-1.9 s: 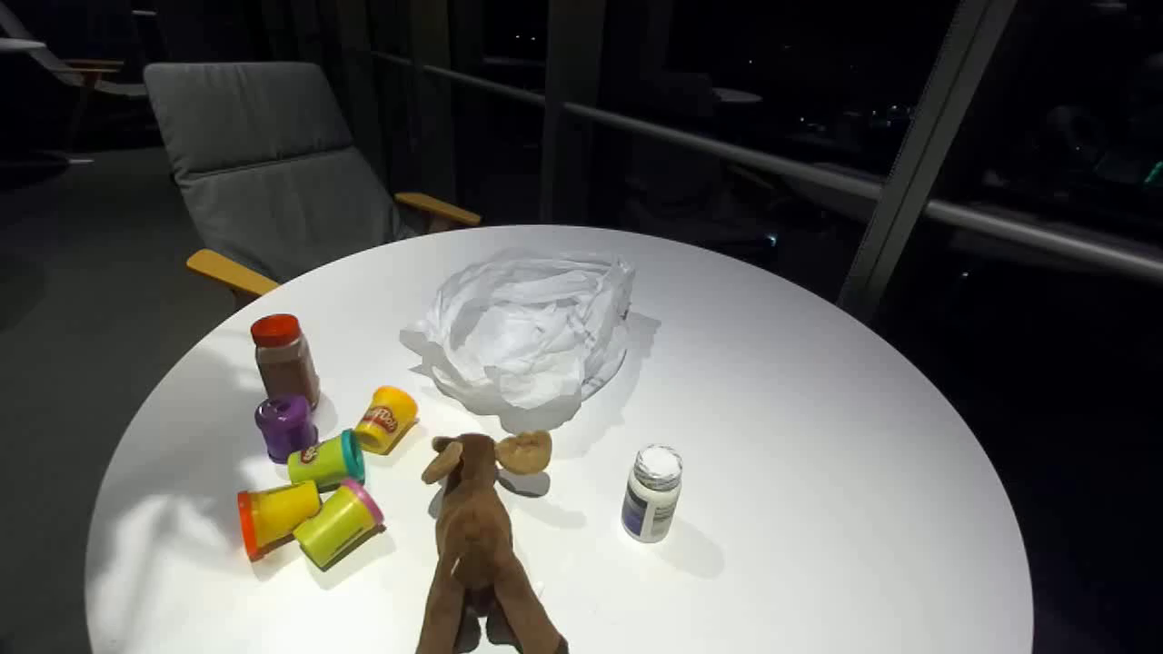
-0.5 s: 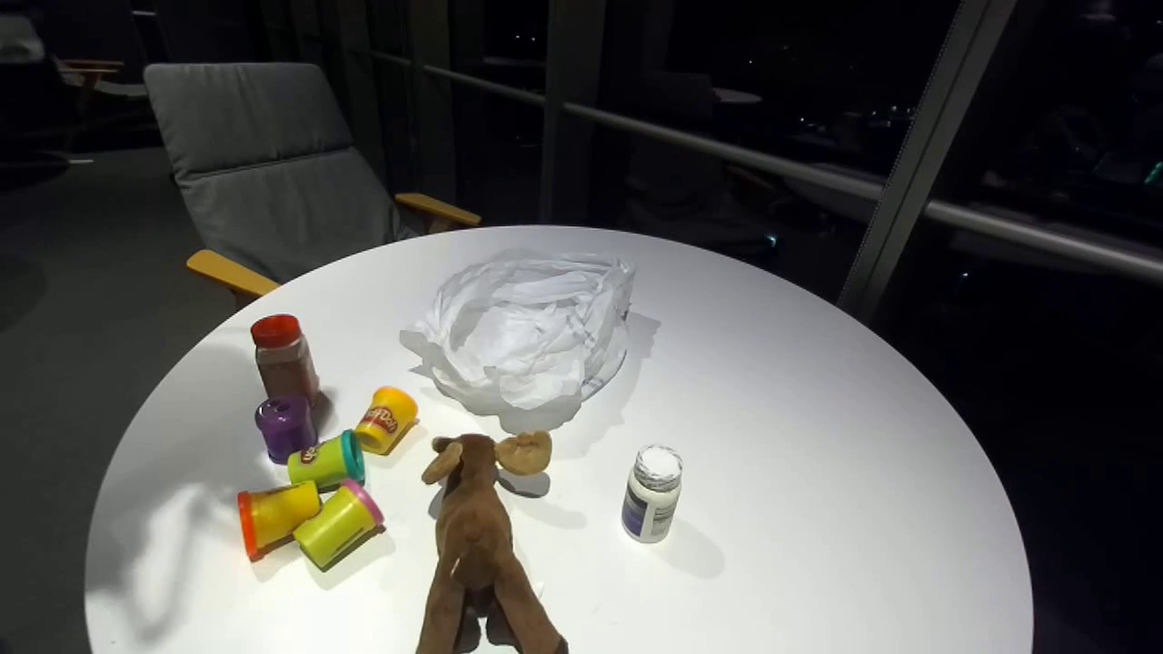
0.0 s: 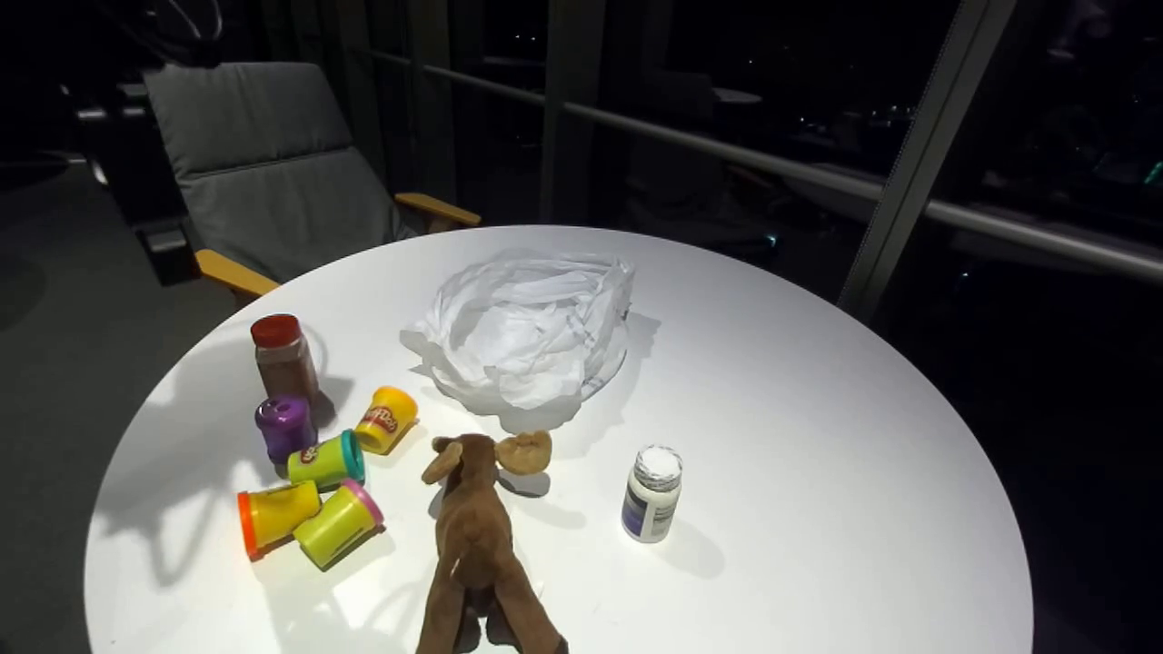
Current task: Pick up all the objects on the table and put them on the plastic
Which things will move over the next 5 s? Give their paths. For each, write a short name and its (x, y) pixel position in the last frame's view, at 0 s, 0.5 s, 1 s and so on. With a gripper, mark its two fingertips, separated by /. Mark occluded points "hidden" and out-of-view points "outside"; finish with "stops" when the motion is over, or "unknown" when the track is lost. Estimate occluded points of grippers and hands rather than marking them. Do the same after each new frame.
spice jar with red lid: (285, 365) (285, 365) (285, 365) (285, 365) (285, 365) (285, 365) (285, 365) (285, 365) (286, 365) (291, 363) (337, 327)
gripper: (185, 275)/(157, 236) (134, 313)/(144, 263) (173, 327)/(191, 283) (223, 337)/(238, 298) (301, 332)/(292, 296) (299, 338)/(282, 301) (299, 346)/(282, 309) (284, 342)/(265, 307) (289, 353)/(272, 322) (287, 355)/(279, 336) (342, 318)/(335, 302)

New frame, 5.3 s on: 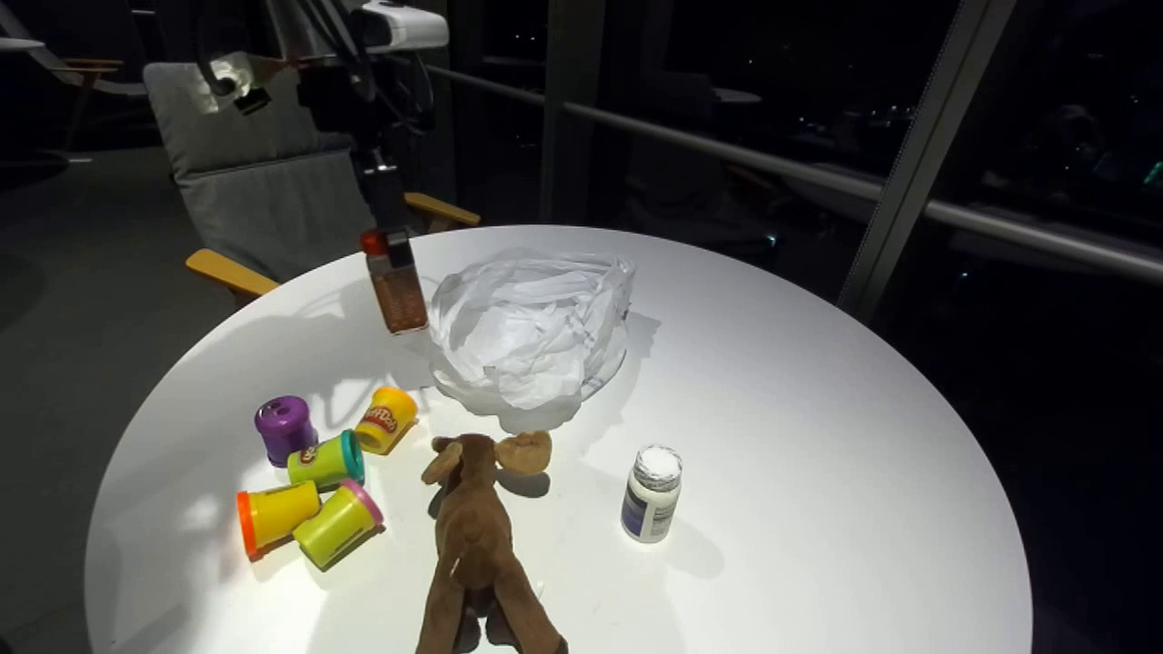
spice jar with red lid: (394, 282) (481, 291) (523, 312) (537, 334) (556, 334) stops
gripper: (404, 264)/(397, 251) (508, 283)/(501, 269) (535, 306)/(530, 290) (548, 333)/(547, 315) (536, 313)/(530, 283) (440, 250)/(416, 226) (306, 332)/(276, 296) (285, 406)/(266, 355) (291, 451)/(277, 400) (298, 438)/(286, 391) (297, 435)/(292, 408)

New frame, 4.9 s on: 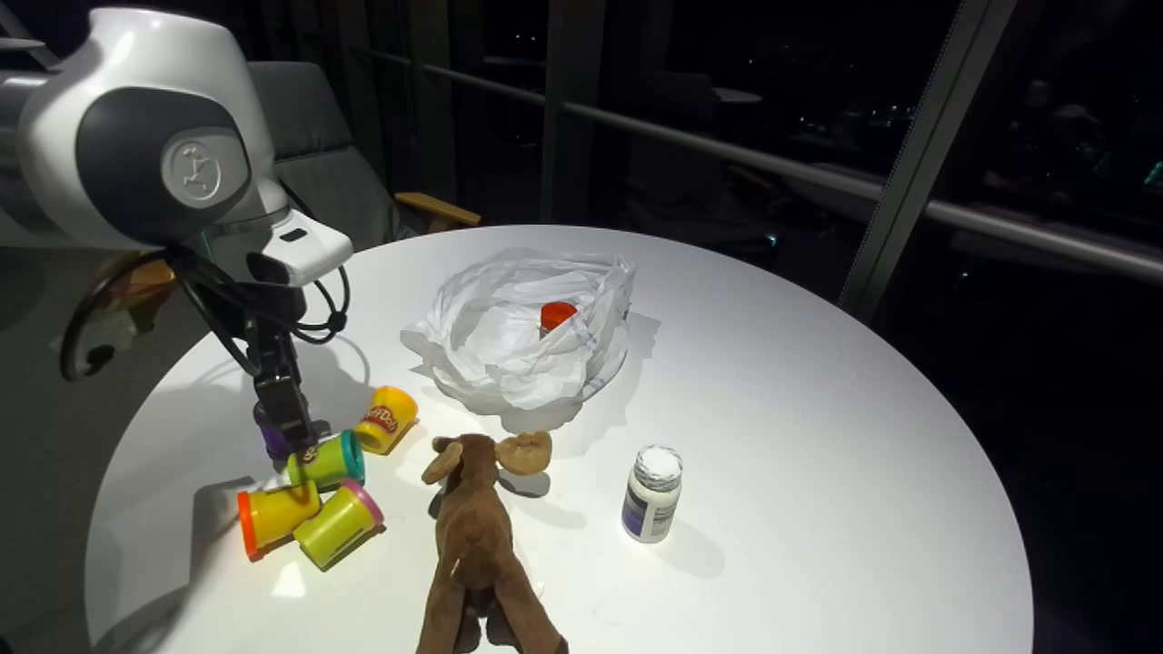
purple Play-Doh tub: (285, 429) (309, 392) (409, 282) (510, 283) (549, 319) stops
gripper: (297, 436)/(292, 408) (318, 402)/(312, 380) (428, 284)/(415, 272) (527, 287)/(515, 274) (562, 322)/(550, 305) (548, 283)/(528, 261) (466, 244)/(431, 236) (381, 332)/(325, 331) (388, 324)/(332, 323) (400, 331)/(338, 336) (388, 361)/(316, 367)

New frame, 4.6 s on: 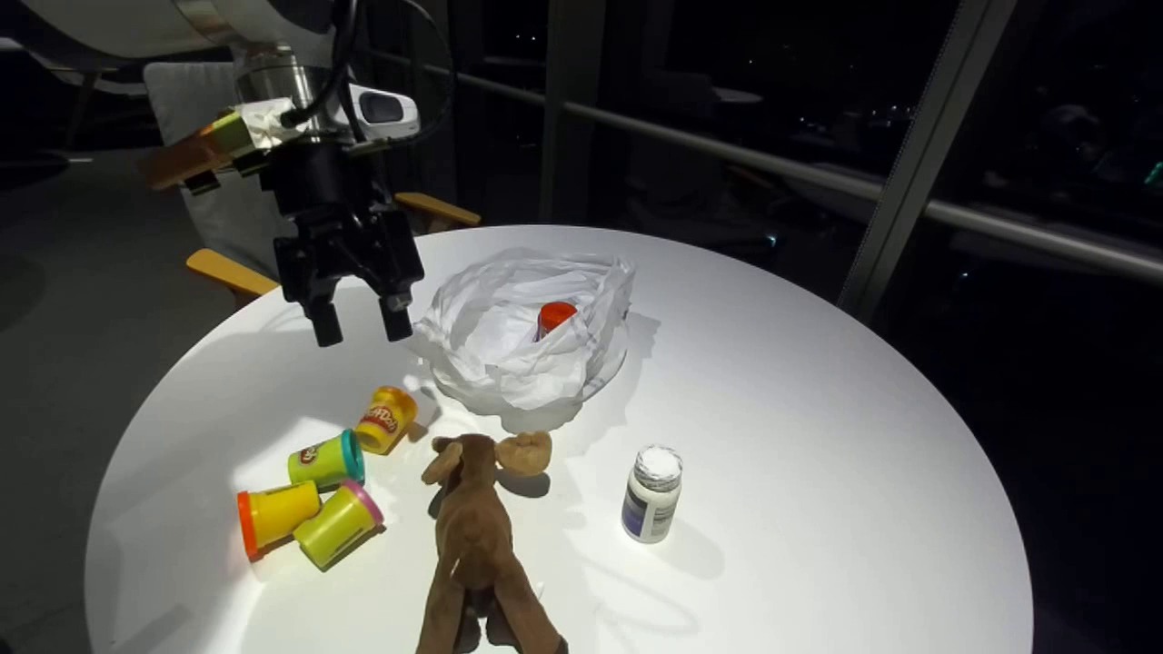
yellow Play-Doh tub with yellow lid: (385, 420) (385, 420) (385, 420) (384, 419) (389, 387) (412, 313) (507, 275) (525, 269) (513, 285) (509, 318) (501, 320)
gripper: (402, 337)/(336, 343) (383, 370)/(312, 375) (400, 409)/(331, 412) (417, 430)/(366, 431) (389, 415)/(359, 416) (425, 318)/(402, 321) (529, 264)/(509, 266) (551, 289)/(532, 286) (521, 287)/(503, 283) (522, 335)/(504, 330) (499, 298)/(461, 288)

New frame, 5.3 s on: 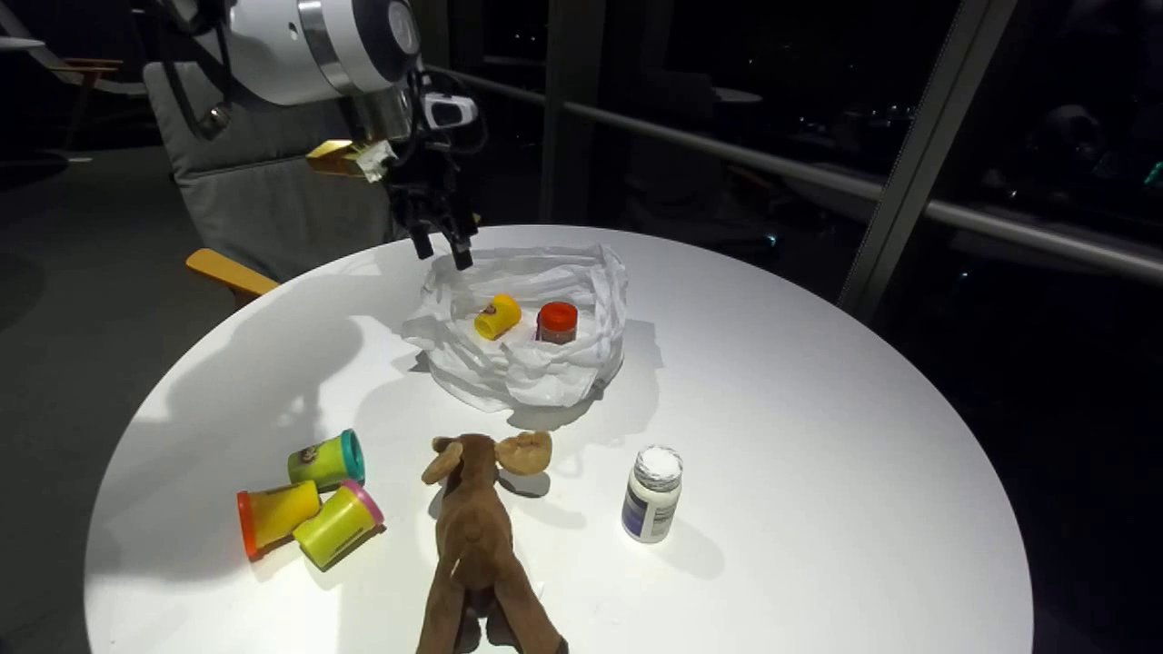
green Play-Doh tub with teal lid: (327, 461) (327, 461) (327, 461) (327, 461) (327, 461) (328, 461) (328, 461) (326, 458) (332, 447) (366, 371) (454, 275)
gripper: (467, 268)/(431, 259) (393, 285)/(366, 275) (296, 386)/(288, 355) (220, 506)/(248, 441) (284, 483)/(288, 420) (311, 470)/(296, 410) (346, 474)/(322, 423) (341, 462)/(317, 419) (347, 467)/(334, 443) (375, 377)/(364, 359) (470, 262)/(458, 254)

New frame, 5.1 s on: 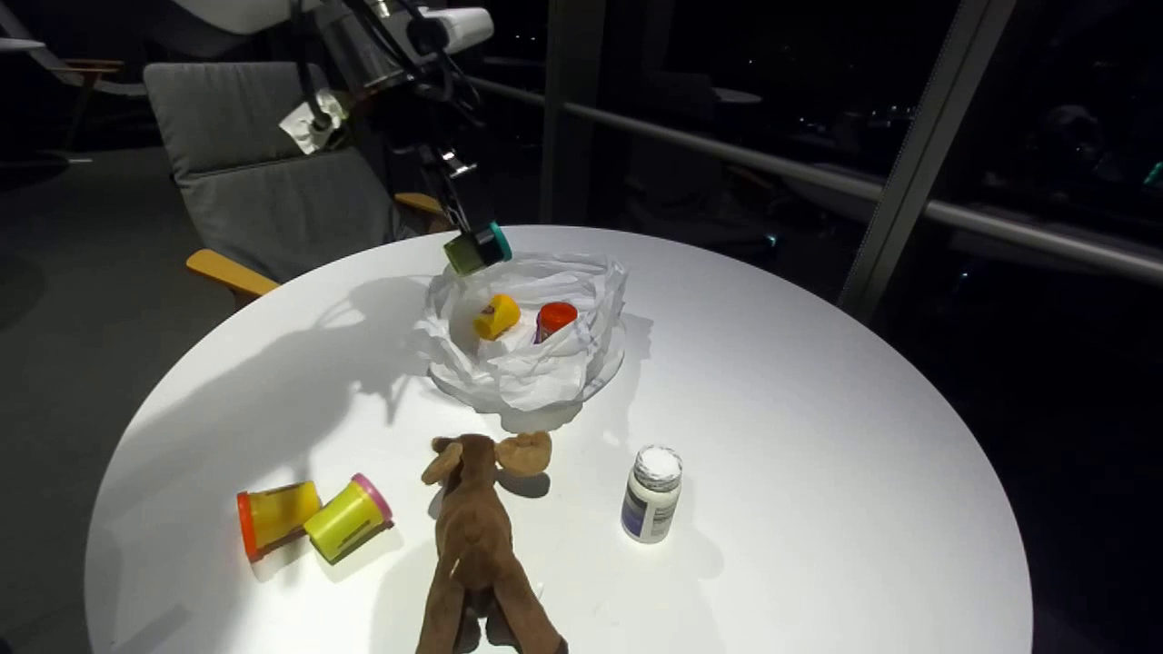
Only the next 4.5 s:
green Play-Doh tub with teal lid: (478, 249) (503, 324) (503, 352) stops
yellow Play-Doh tub with orange lid: (278, 516) (278, 516) (278, 516) (278, 516) (278, 516) (278, 516) (277, 515) (284, 490) (314, 419) (344, 347)
gripper: (496, 260)/(483, 252) (518, 338)/(503, 328) (508, 356)/(484, 342) (424, 311)/(402, 299) (288, 345)/(280, 328) (286, 455)/(268, 414) (287, 517)/(256, 469) (274, 529)/(252, 487) (274, 526)/(266, 498) (327, 418)/(316, 402)

